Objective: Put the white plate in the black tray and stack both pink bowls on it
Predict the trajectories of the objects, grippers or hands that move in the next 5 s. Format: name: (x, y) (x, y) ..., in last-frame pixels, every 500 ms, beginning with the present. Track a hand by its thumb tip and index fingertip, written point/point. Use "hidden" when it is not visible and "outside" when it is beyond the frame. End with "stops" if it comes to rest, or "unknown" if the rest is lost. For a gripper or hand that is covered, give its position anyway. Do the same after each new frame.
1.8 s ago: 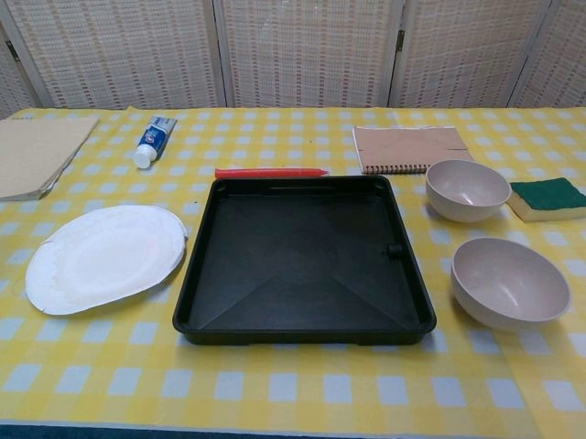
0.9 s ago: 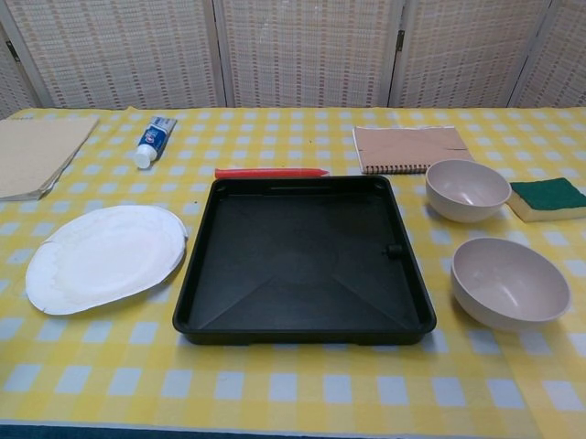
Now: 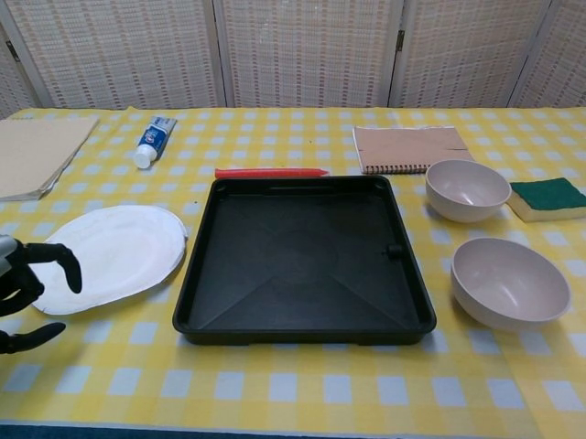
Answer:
white paper plate: (106, 259) (106, 259) (106, 259) (107, 254) (104, 239) (94, 193) (170, 184) (254, 205) (289, 218) (287, 227) (281, 236)
left robot hand: (64, 326)/(77, 292) (83, 316)/(95, 286) (88, 313)/(98, 286) (83, 302)/(89, 287) (68, 268)/(72, 262) (42, 206)/(45, 198) (118, 199)/(123, 191) (211, 218)/(216, 211) (255, 233)/(259, 226) (265, 253)/(279, 210) (269, 280)/(298, 184)

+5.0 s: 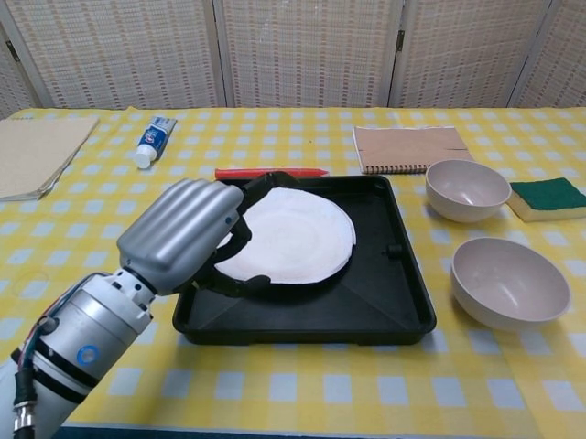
pink bowl: (509, 284) (509, 284) (509, 284) (509, 284) (509, 284) (514, 262) (446, 214) (332, 215) (288, 213) (267, 215) (273, 216)
left robot hand: (269, 280)/(298, 184) (165, 271)/(201, 166) outside outside outside outside outside outside outside outside outside
right robot hand: outside outside outside outside (572, 326)/(548, 303) (553, 306)/(557, 299) (487, 258)/(490, 250) (363, 244)/(363, 236) (308, 236)/(308, 228) (308, 236)/(276, 199) (395, 192)/(360, 135)

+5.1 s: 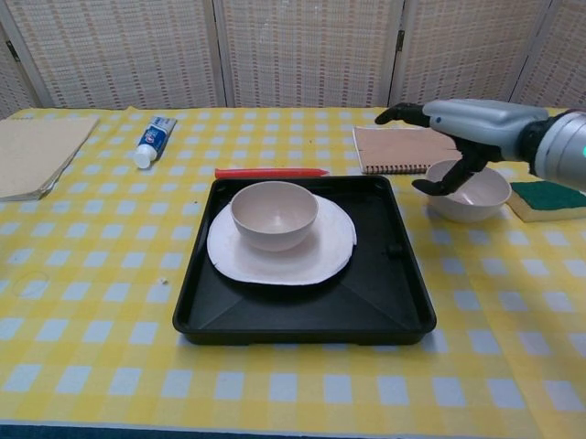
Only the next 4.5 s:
pink bowl: (467, 190) (467, 190) (467, 190) (463, 188) (431, 166) (328, 170) (286, 187) (275, 209) stops
right robot hand: (413, 183)/(376, 122) (503, 181)/(478, 159) (498, 209)/(482, 197) (483, 209)/(483, 200) (454, 191)/(453, 181) (358, 197)/(355, 187) (310, 211)/(308, 201) (311, 217)/(282, 186) (389, 183)/(346, 106) outside

